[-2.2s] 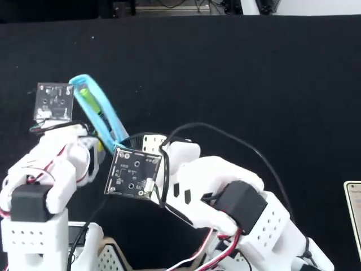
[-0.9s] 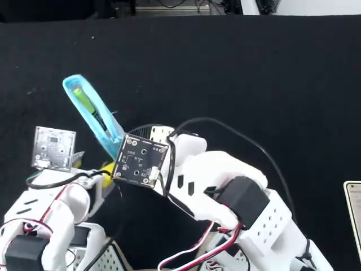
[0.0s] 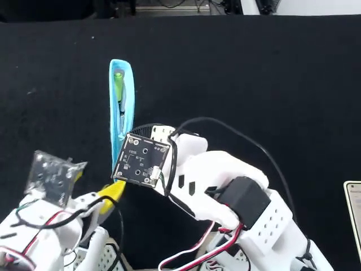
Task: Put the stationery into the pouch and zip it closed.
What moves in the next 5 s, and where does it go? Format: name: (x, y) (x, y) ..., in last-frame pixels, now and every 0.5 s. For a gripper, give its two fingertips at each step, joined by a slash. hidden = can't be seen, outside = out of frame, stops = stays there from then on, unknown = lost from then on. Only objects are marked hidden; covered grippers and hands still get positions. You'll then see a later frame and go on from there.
translucent blue zipper pouch: (121, 121) (121, 121) (119, 121) (125, 123) (133, 124) (131, 125) (124, 127) (121, 125) (118, 123) (117, 121) (117, 129)
left gripper: (87, 163)/(126, 180) (102, 142)/(132, 165) (101, 146)/(114, 156) (98, 157)/(103, 160) (95, 164)/(102, 167) (95, 158)/(116, 167) (97, 147)/(132, 162) (99, 142)/(133, 154) (100, 136)/(135, 145) (109, 135)/(121, 138) (111, 146)/(117, 149)
right gripper: (125, 134)/(126, 139) (125, 134)/(126, 139) (126, 134)/(127, 139) (142, 118)/(142, 122) (157, 102)/(155, 106) (149, 107)/(147, 111) (137, 113)/(135, 118) (136, 112)/(134, 117) (135, 111)/(133, 116) (135, 120)/(134, 125) (127, 143)/(126, 148)

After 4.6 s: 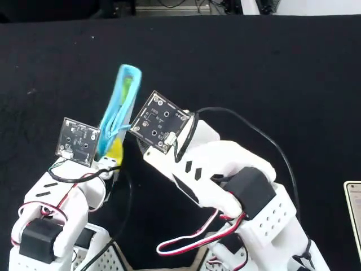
translucent blue zipper pouch: (117, 120) (117, 132) (116, 132) (115, 134) (114, 134) (114, 135) (113, 135) (114, 135) (115, 135) (113, 136) (112, 137)
left gripper: (111, 134)/(118, 137) (111, 149)/(116, 152) (112, 149)/(117, 152) (114, 148)/(120, 152) stops
right gripper: (135, 122)/(134, 126) (125, 148)/(125, 153) (137, 145)/(138, 161) (132, 148)/(137, 169) (131, 151)/(134, 167) (127, 157)/(130, 165) (135, 153)/(136, 158) (154, 132)/(154, 137) (165, 106)/(165, 111) (170, 90)/(171, 94) (176, 86)/(179, 90)

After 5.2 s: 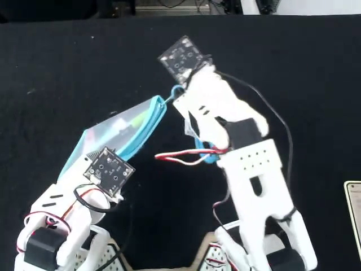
translucent blue zipper pouch: (112, 138) (106, 116) (101, 95) (101, 82) (111, 88) (115, 99) (149, 139) (148, 160) stops
left gripper: (116, 148)/(121, 152) (103, 129)/(111, 132) (94, 108)/(103, 110) (99, 89)/(109, 91) (123, 84)/(132, 88) (139, 85)/(148, 89) (152, 100)/(180, 104) (126, 98)/(143, 102) (85, 142)/(96, 144) (72, 171)/(79, 172) (76, 184)/(82, 184)
right gripper: (180, 86)/(184, 90) (191, 102)/(201, 101) (205, 124)/(216, 122) (215, 151)/(223, 149) (214, 161)/(221, 160) (214, 162)/(221, 161) (214, 163)/(221, 161) (213, 164)/(219, 163) (216, 163)/(222, 161) (223, 169)/(229, 168) (228, 177)/(234, 176)

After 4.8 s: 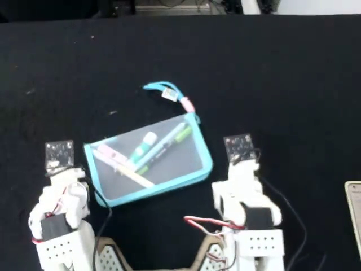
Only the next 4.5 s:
left gripper: (76, 183)/(82, 184) (76, 184)/(82, 185) (76, 184)/(82, 185) (76, 184)/(82, 185) (88, 185)/(94, 186) (91, 185)/(97, 186) stops
right gripper: (228, 176)/(235, 175) (227, 178)/(234, 178) (228, 179)/(235, 178) (238, 180)/(244, 180) (242, 181)/(248, 181) stops

